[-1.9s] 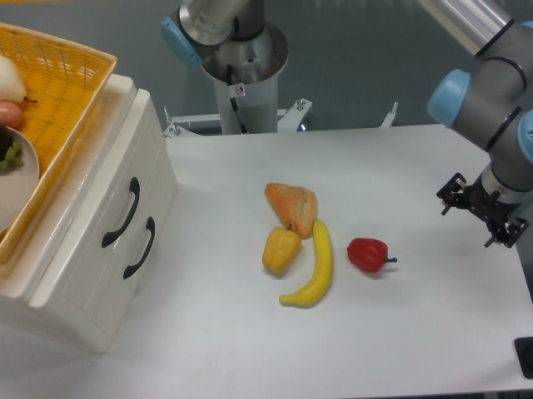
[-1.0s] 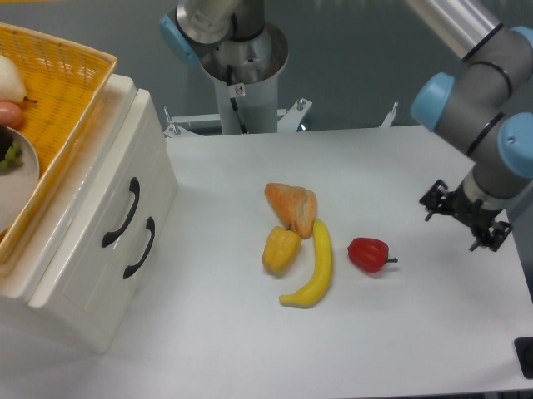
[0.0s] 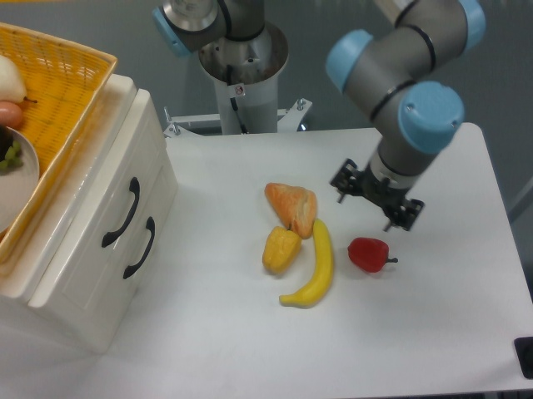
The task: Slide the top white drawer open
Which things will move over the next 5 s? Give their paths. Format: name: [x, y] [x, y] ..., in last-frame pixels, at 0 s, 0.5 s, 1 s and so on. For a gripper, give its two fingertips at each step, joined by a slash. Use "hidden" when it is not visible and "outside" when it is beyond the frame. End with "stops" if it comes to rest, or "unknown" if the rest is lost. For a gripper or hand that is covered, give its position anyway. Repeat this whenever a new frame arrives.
gripper: [384, 222]/[341, 196] [297, 225]/[253, 201] [239, 216]/[194, 190] [210, 217]/[165, 191] [180, 224]/[134, 199] [172, 226]/[127, 201] [171, 227]/[127, 204] [164, 229]/[123, 208] [158, 229]/[126, 213] stops

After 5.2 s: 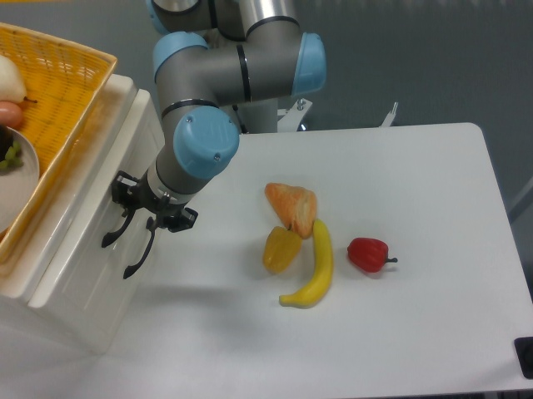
white drawer with black handle: [48, 201] [49, 201] [51, 201] [53, 202] [57, 203] [66, 205] [82, 208] [97, 212] [116, 214] [136, 217] [148, 219]
gripper: [154, 226]/[126, 211] [150, 221]/[128, 209] [148, 219]/[129, 210] [144, 217]/[131, 210] [146, 217]/[136, 212] [156, 219]/[147, 214] [172, 222]/[163, 218] [187, 226]/[178, 222] [214, 228]/[205, 224] [232, 229]/[223, 225] [249, 232]/[234, 226]

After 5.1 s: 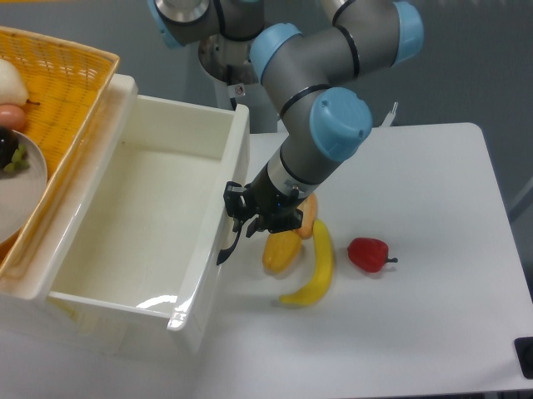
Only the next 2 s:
gripper: [249, 232]/[234, 226] [265, 236]/[234, 224] [293, 234]/[257, 220] [340, 229]/[293, 210] [381, 237]/[337, 213]

